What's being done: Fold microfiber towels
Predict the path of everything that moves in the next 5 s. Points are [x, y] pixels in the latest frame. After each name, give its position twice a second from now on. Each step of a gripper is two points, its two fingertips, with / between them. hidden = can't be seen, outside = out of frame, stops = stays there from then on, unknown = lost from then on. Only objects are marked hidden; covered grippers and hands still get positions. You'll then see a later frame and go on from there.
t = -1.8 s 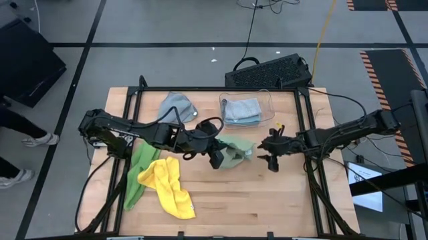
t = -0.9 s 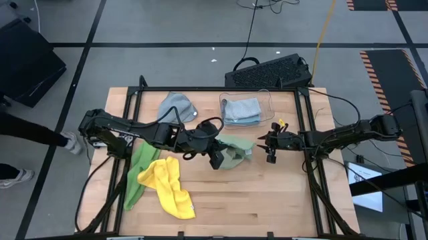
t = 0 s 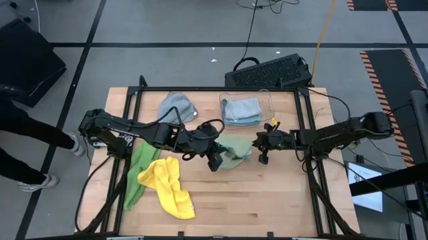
pale green microfiber towel: [233, 151] [235, 156] [237, 169] [238, 180] [240, 188] [245, 170] [245, 172] [245, 174] stops
robot's left gripper: [226, 149]/[226, 149] [221, 152]/[221, 152] [211, 162]/[211, 162] [202, 193]/[202, 194] [207, 167]/[208, 167] [213, 141]/[213, 141] [215, 151]/[215, 151] [218, 164]/[218, 164] [219, 172]/[219, 172] [220, 175]/[220, 176] [219, 178]/[219, 178]
robot's right gripper: [250, 144]/[250, 144] [258, 147]/[258, 147] [271, 163]/[271, 163] [295, 203]/[295, 203] [285, 175]/[285, 175] [288, 137]/[288, 137] [281, 149]/[281, 149] [282, 161]/[282, 161] [281, 170]/[281, 170] [287, 176]/[287, 176] [283, 176]/[283, 176]

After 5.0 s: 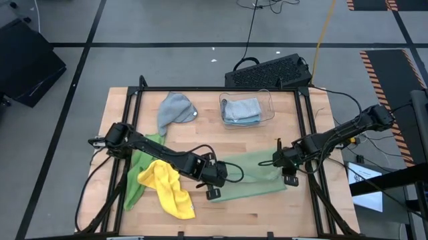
pale green microfiber towel: [247, 175] [247, 175] [247, 175] [247, 175] [247, 176] [247, 176] [247, 176] [247, 176] [240, 178] [222, 181] [221, 181]
robot's left gripper: [219, 178]/[219, 178] [219, 180]/[220, 183] [216, 183]/[218, 191] [218, 184]/[220, 191] [210, 182]/[211, 185] [222, 178]/[223, 179] [226, 170]/[226, 171] [231, 177]/[231, 177] [215, 184]/[215, 185] [204, 178]/[204, 178] [193, 156]/[195, 160]
robot's right gripper: [283, 176]/[283, 176] [285, 182]/[285, 179] [291, 190]/[290, 184] [281, 186]/[281, 184] [283, 189]/[283, 189] [285, 197]/[285, 197] [285, 197]/[285, 197] [262, 181]/[262, 181] [252, 183]/[252, 183] stops

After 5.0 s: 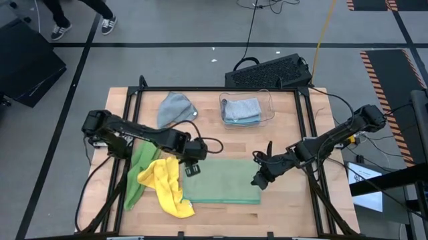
robot's left gripper: [193, 156]/[195, 160] [182, 155]/[185, 162] [189, 154]/[190, 161] [186, 158]/[187, 166] [185, 163]/[186, 166] [196, 166]/[197, 166] [201, 169]/[201, 169] [201, 174]/[201, 174] [200, 175]/[201, 175] [201, 174]/[201, 175] [200, 170]/[202, 174]
robot's right gripper: [251, 184]/[251, 184] [258, 180]/[258, 180] [266, 177]/[266, 177] [272, 171]/[272, 170] [257, 162]/[257, 162] [234, 158]/[234, 156] [217, 159]/[216, 151] [208, 166]/[203, 159] [208, 171]/[203, 165] [206, 172]/[203, 168] [203, 173]/[203, 172]

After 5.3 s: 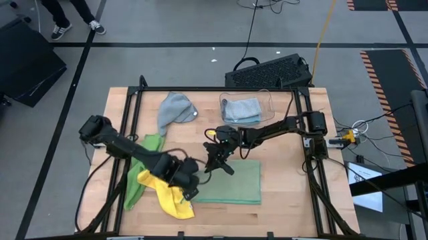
pale green microfiber towel: [225, 182] [225, 183] [226, 183] [226, 182] [226, 182] [226, 182] [226, 182] [226, 181] [224, 174] [224, 169] [233, 179]
robot's left gripper: [186, 175]/[193, 185] [188, 183]/[194, 191] [190, 174]/[197, 184] [196, 172]/[201, 181] [197, 187]/[199, 193] [193, 192]/[195, 197] [195, 192]/[196, 194] [195, 194]/[195, 194] [201, 179]/[201, 179] [213, 179]/[213, 179] [217, 182]/[217, 182]
robot's right gripper: [204, 172]/[204, 172] [205, 175]/[205, 175] [209, 172]/[208, 171] [210, 170]/[210, 170] [210, 169]/[210, 169] [210, 169]/[210, 169] [210, 169]/[210, 169] [211, 167]/[211, 167] [221, 151]/[221, 151] [229, 167]/[229, 167] [234, 170]/[234, 170]

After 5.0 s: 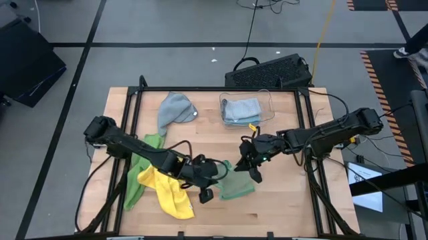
pale green microfiber towel: [233, 179] [233, 177] [230, 175] [228, 176] [227, 177] [224, 178] [219, 178] [214, 179] [212, 179] [211, 179] [227, 181]
robot's left gripper: [217, 182]/[217, 182] [219, 180]/[219, 180] [217, 182]/[217, 182] [214, 182]/[214, 183] [210, 183]/[210, 183] [201, 186]/[201, 186] [189, 194]/[189, 194] [186, 200]/[186, 200] [186, 200]/[186, 200] [187, 193]/[187, 194] [194, 178]/[194, 179]
robot's right gripper: [234, 170]/[234, 170] [234, 166]/[235, 159] [225, 148]/[225, 141] [211, 149]/[208, 142] [205, 150]/[200, 144] [196, 152]/[194, 147] [191, 156]/[191, 149] [189, 160]/[188, 153] [213, 159]/[212, 152] [239, 177]/[239, 173] [253, 195]/[254, 195]

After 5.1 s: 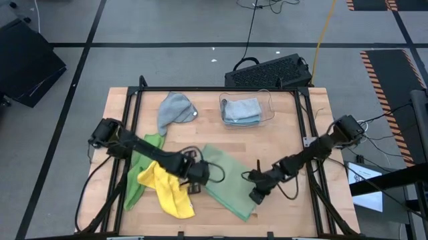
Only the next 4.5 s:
robot's left gripper: [199, 173]/[200, 173] [216, 172]/[216, 173] [214, 180]/[214, 180] [213, 180]/[213, 181] [212, 180]/[212, 180] [212, 180]/[212, 180] [211, 180]/[211, 181] [210, 176]/[210, 176] [212, 164]/[212, 165] [211, 175]/[211, 176]
robot's right gripper: [254, 198]/[254, 198] [256, 202]/[258, 201] [233, 153]/[234, 148] [215, 148]/[211, 140] [213, 152]/[207, 144] [213, 157]/[208, 150] [212, 153]/[212, 152] [229, 142]/[229, 142] [243, 145]/[243, 145] [248, 170]/[248, 170]

